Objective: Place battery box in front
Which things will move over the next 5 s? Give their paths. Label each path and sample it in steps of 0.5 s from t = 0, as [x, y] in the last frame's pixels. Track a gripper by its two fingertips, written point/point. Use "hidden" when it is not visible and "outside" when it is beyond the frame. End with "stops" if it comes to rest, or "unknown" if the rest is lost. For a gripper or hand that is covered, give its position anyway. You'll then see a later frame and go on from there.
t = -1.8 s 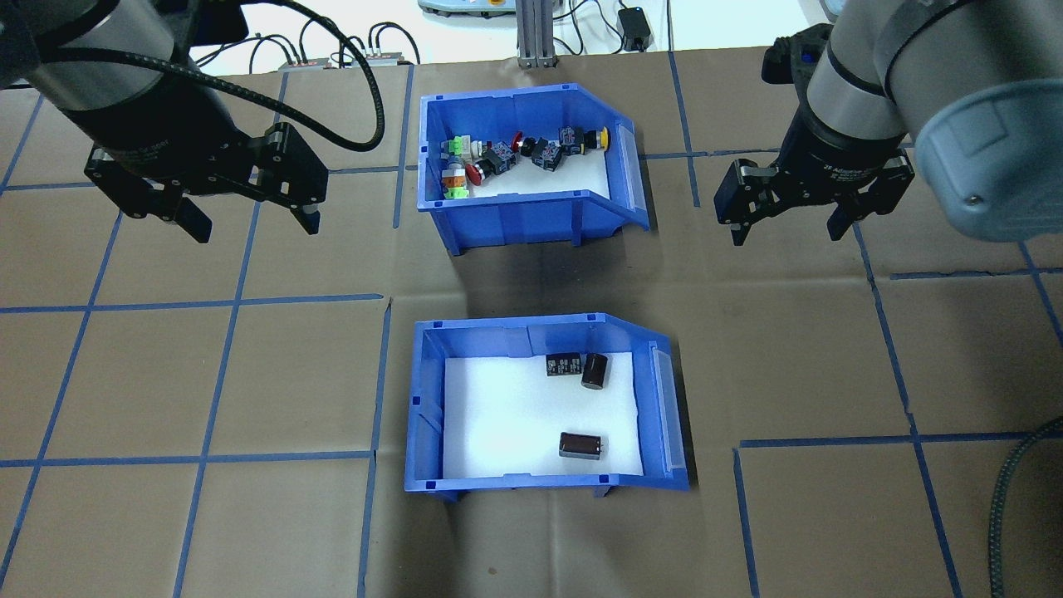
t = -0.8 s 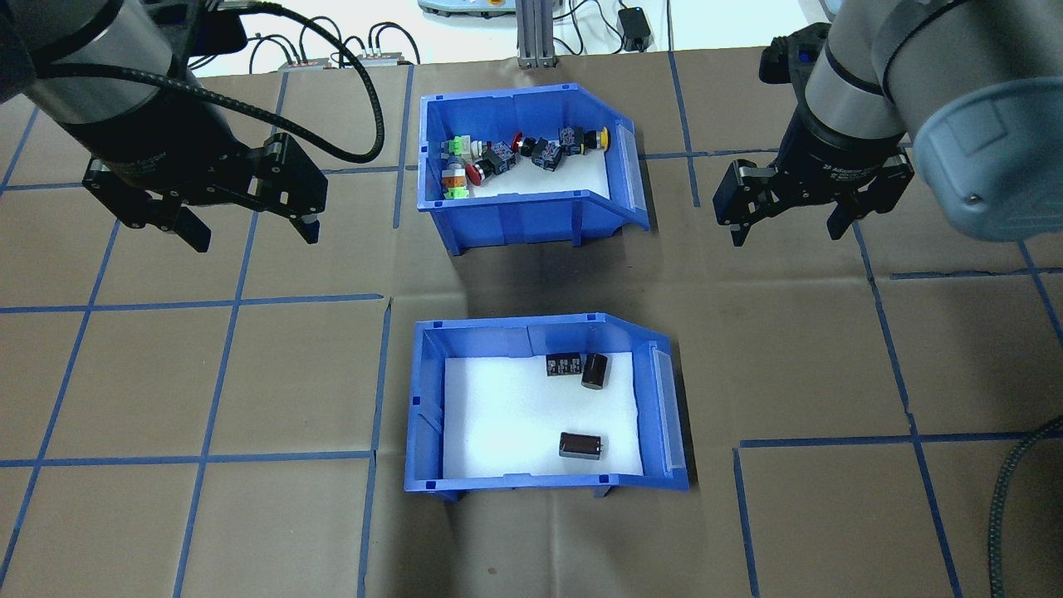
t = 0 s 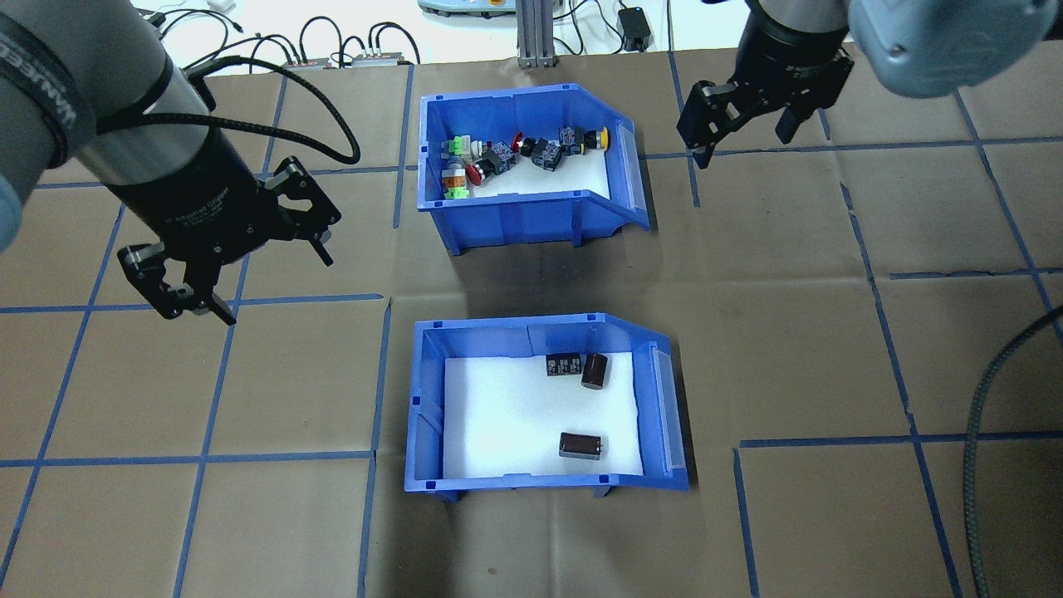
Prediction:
blue bin with black batteries: [545, 405] [545, 405] [545, 405] [545, 405] [545, 405] [545, 405] [544, 401] [521, 379] [466, 308] [464, 221] [506, 146]
blue bin with colorful push buttons: [531, 168] [531, 168] [531, 168] [531, 168] [531, 168] [531, 168] [530, 155] [579, 93] [715, 53] [839, 82] [925, 145]
left gripper: [229, 322]/[329, 262] [326, 435]/[366, 348] [418, 486]/[437, 397] [477, 511]/[487, 424] [491, 518]/[499, 433] [507, 517]/[514, 435] [517, 495]/[523, 452] [499, 467]/[505, 445] [441, 390]/[446, 369] [439, 289]/[441, 268] [485, 201]/[484, 180]
right gripper: [701, 166]/[782, 141] [596, 148]/[644, 100] [540, 180]/[558, 115] [512, 209]/[512, 136] [506, 230]/[504, 156] [503, 239]/[502, 169] [504, 212]/[503, 172] [564, 143]/[562, 116] [708, 98]/[707, 72] [844, 124]/[843, 99] [945, 189]/[945, 166]

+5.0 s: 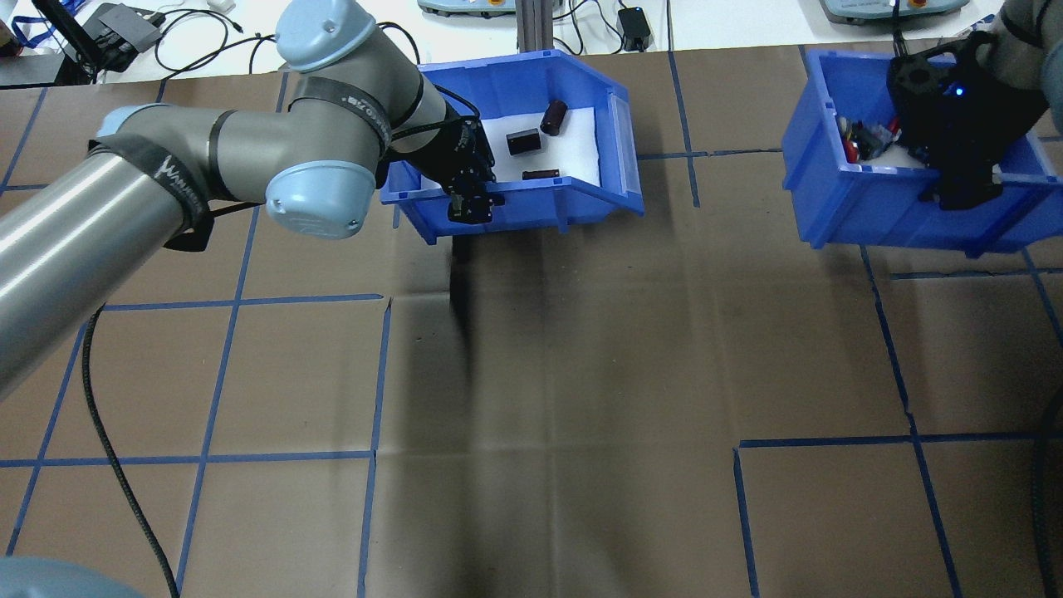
blue bin with black batteries: [512, 145] [539, 157] [544, 162] [555, 178] stops
blue bin with colorful push buttons: [927, 151] [921, 212] [915, 220] [909, 230] [903, 238] [872, 279] [793, 340] [712, 349] [646, 354] [603, 359] [606, 364]
left gripper: [490, 199]/[488, 178] [522, 205]/[521, 185] [527, 207]/[526, 186] [543, 221]/[542, 197] [528, 225]/[543, 170] [421, 215]/[474, 154] [284, 212]/[376, 190] [243, 217]/[340, 218] [234, 239]/[331, 242] [223, 255]/[322, 261] [213, 258]/[312, 265]
right gripper: [947, 196]/[947, 173] [943, 269]/[943, 246] [938, 279]/[938, 256] [934, 290]/[934, 267] [927, 298]/[927, 274] [893, 344]/[893, 320] [791, 416]/[791, 394] [695, 438]/[695, 416] [623, 440]/[623, 419] [574, 444]/[574, 422] [576, 451]/[576, 422]

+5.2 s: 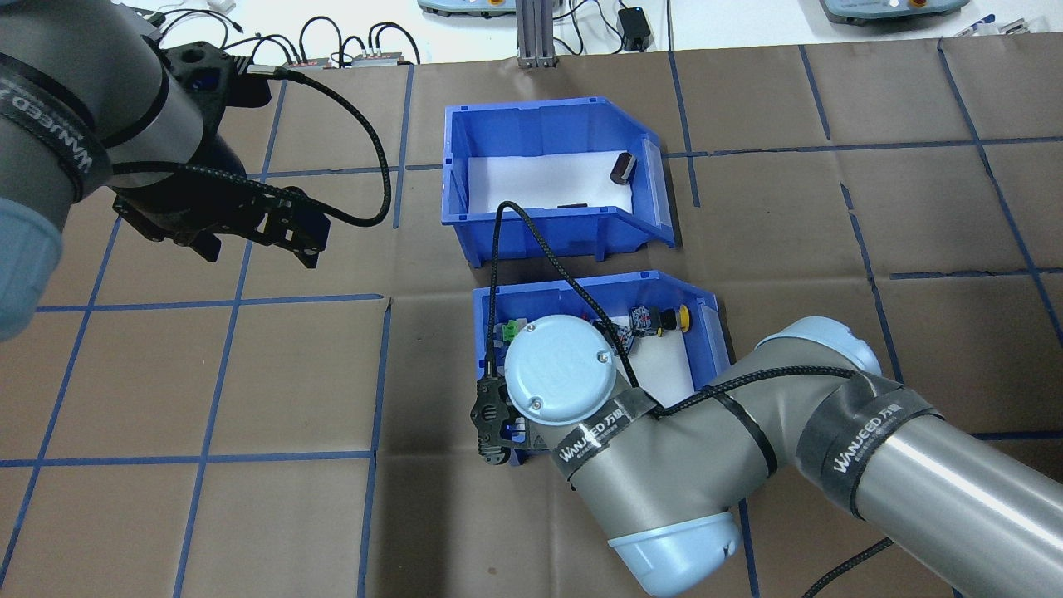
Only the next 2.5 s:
right gripper: [576, 455]/[576, 412] [586, 431]/[589, 357] [649, 323]/[671, 256] [735, 244]/[817, 204] [739, 236]/[837, 229] [737, 234]/[835, 231]

